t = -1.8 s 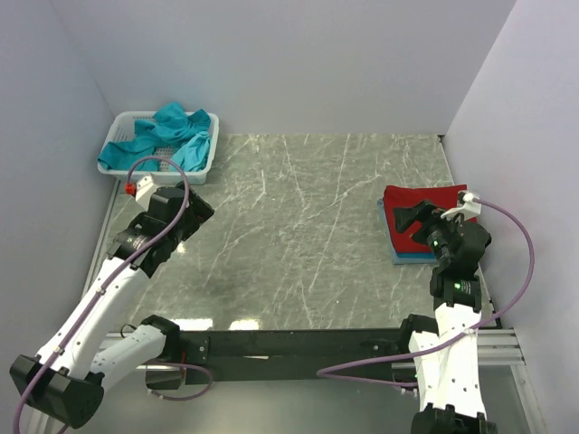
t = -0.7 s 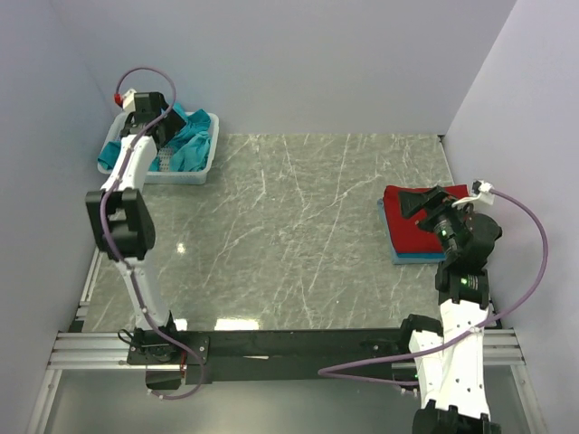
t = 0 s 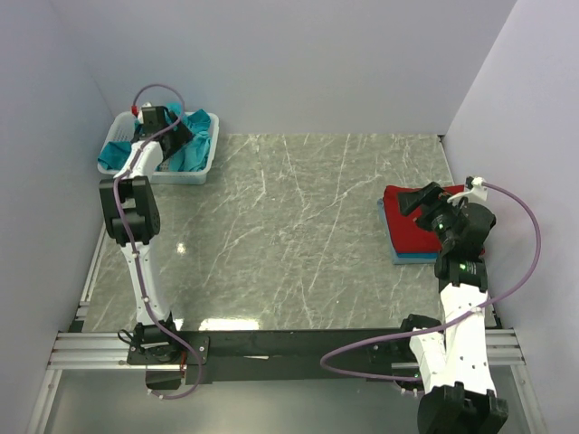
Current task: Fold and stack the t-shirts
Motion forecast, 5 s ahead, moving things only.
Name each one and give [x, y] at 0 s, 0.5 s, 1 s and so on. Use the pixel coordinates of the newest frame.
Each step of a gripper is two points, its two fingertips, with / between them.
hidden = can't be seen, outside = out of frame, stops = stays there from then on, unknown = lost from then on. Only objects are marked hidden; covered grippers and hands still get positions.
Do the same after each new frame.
turquoise t-shirt: [177, 136] [179, 139] [181, 141] [177, 138] [173, 123] [187, 107] [240, 149] [310, 230] [320, 249] [318, 247] [317, 246]
robot's left gripper: [170, 155]/[190, 138] [181, 166]/[194, 157] [189, 153]/[189, 153] [179, 112]/[179, 112] [165, 66]/[166, 66] [163, 27]/[163, 27] [244, 44]/[244, 44] [279, 136]/[283, 135] [232, 194]/[259, 180] [222, 231]/[248, 218] [216, 233]/[240, 217]
robot's right gripper: [400, 192]/[421, 204] [399, 192]/[421, 203] [399, 192]/[420, 204] [399, 192]/[421, 203] [400, 192]/[421, 203] [398, 192]/[420, 202] [399, 192]/[421, 200] [397, 194]/[419, 201] [354, 216]/[378, 221] [334, 253]/[359, 259] [335, 244]/[362, 250]

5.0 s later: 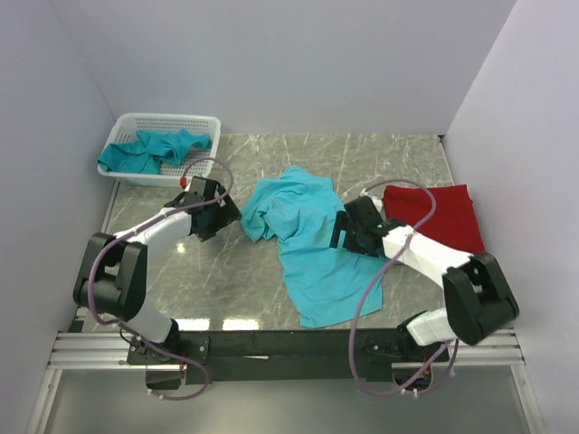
turquoise t-shirt: [317, 246] [317, 246] [316, 246] [305, 246] [295, 245] [292, 244] [292, 244] [292, 244] [288, 240] [283, 230] [281, 195]
robot's left gripper: [216, 233]/[240, 217] [233, 221]/[244, 213] [248, 214]/[248, 214] [219, 250]/[220, 250] [206, 257]/[206, 257] [206, 247]/[206, 247] [206, 246]/[206, 246] [202, 247]/[202, 247] [200, 249]/[200, 249] [204, 213]/[204, 213] [185, 149]/[185, 149]
robot's right gripper: [335, 244]/[362, 250] [337, 238]/[363, 244] [339, 236]/[365, 242] [311, 203]/[335, 206] [268, 190]/[292, 187] [295, 261]/[324, 252] [295, 333]/[322, 319] [309, 327]/[331, 319] [326, 318]/[326, 318] [335, 246]/[335, 246] [368, 175]/[368, 175]

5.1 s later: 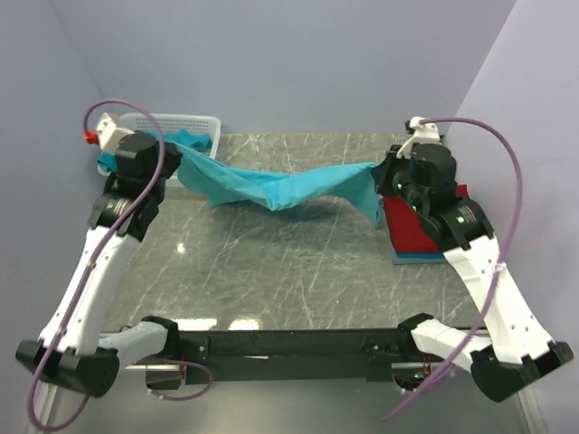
turquoise t-shirt: [280, 184] [251, 221] [268, 248] [273, 254] [273, 254] [272, 248] [271, 240] stops
robot's left gripper: [172, 144]/[172, 144] [113, 153]/[113, 153] [155, 161]/[168, 144] [172, 202]/[194, 177] [208, 269]/[232, 251] [206, 259]/[228, 240] [198, 241]/[221, 223] [182, 274]/[202, 249] [180, 310]/[192, 285] [183, 294]/[186, 289] [189, 279]/[189, 279]
robot's right gripper: [375, 169]/[375, 169] [399, 187]/[399, 187] [371, 181]/[372, 181] [347, 198]/[373, 202] [320, 258]/[345, 259] [309, 253]/[334, 255] [301, 236]/[325, 236] [317, 227]/[344, 228] [337, 229]/[364, 234] [338, 232]/[365, 237] [344, 261]/[371, 267]

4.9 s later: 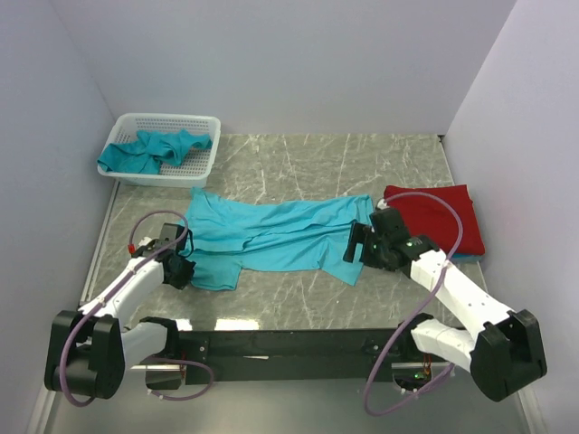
turquoise t-shirt: [271, 239] [271, 239] [271, 239] [270, 237] [265, 217] [266, 203] [234, 220] [238, 246] [269, 268] [280, 265] [281, 262]
robot's left gripper: [188, 279]/[188, 279] [188, 274]/[188, 274] [188, 274]/[188, 274] [186, 271]/[186, 271] [175, 203]/[175, 203] [134, 148]/[134, 148] [25, 114]/[25, 114] [44, 106]/[44, 106] [204, 174]/[204, 174] [213, 171]/[213, 171] [218, 173]/[218, 173]
robot's right gripper: [344, 258]/[372, 264] [340, 280]/[361, 284] [341, 277]/[352, 279] [348, 276]/[348, 276] [360, 207]/[360, 207] [389, 165]/[389, 165] [440, 167]/[440, 167] [438, 177]/[438, 177] [376, 196]/[376, 196] [365, 184]/[365, 184] [366, 182]/[366, 182]

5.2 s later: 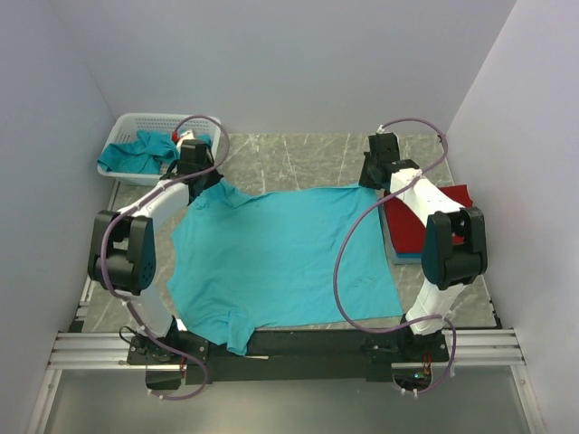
turquoise t-shirt: [281, 262] [282, 266] [285, 274] [287, 277] stops
robot's left gripper: [217, 175]/[217, 175] [204, 201]/[204, 201] [201, 235]/[201, 235] [196, 252]/[196, 252] [199, 268]/[199, 268] [202, 267]/[202, 267] [206, 251]/[206, 251] [207, 234]/[207, 234] [209, 234]/[209, 234] [207, 237]/[207, 237] [203, 242]/[203, 242]
robot's right gripper: [366, 183]/[366, 183] [369, 186]/[369, 186] [370, 189]/[370, 189] [373, 190]/[373, 190] [376, 205]/[376, 205] [371, 213]/[387, 216] [297, 238]/[312, 232] [242, 276]/[254, 267] [228, 277]/[239, 268] [235, 267]/[235, 267] [237, 266]/[237, 266]

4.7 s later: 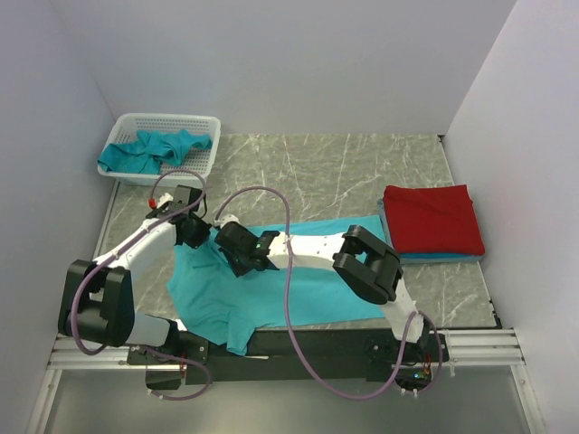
turquoise t-shirt: [285, 279] [284, 279] [283, 279] [283, 279] [283, 279] [283, 279] [275, 270] [265, 258] [261, 252] stops
robot's left gripper: [206, 238]/[206, 238] [201, 254]/[201, 254] [196, 274]/[196, 274] [195, 298]/[202, 287] [193, 276]/[214, 251] [197, 250]/[217, 228] [191, 240]/[207, 216] [182, 224]/[196, 200] [179, 220]/[194, 196] [183, 234]/[202, 210] [201, 288]/[223, 265]
robot's right gripper: [236, 268]/[236, 268] [238, 266]/[238, 266] [246, 275]/[246, 275] [246, 292]/[256, 281] [256, 263]/[277, 251] [315, 230]/[339, 229] [314, 222]/[338, 223] [310, 205]/[332, 208] [313, 194]/[335, 197] [312, 214]/[336, 215] [301, 281]/[324, 279]

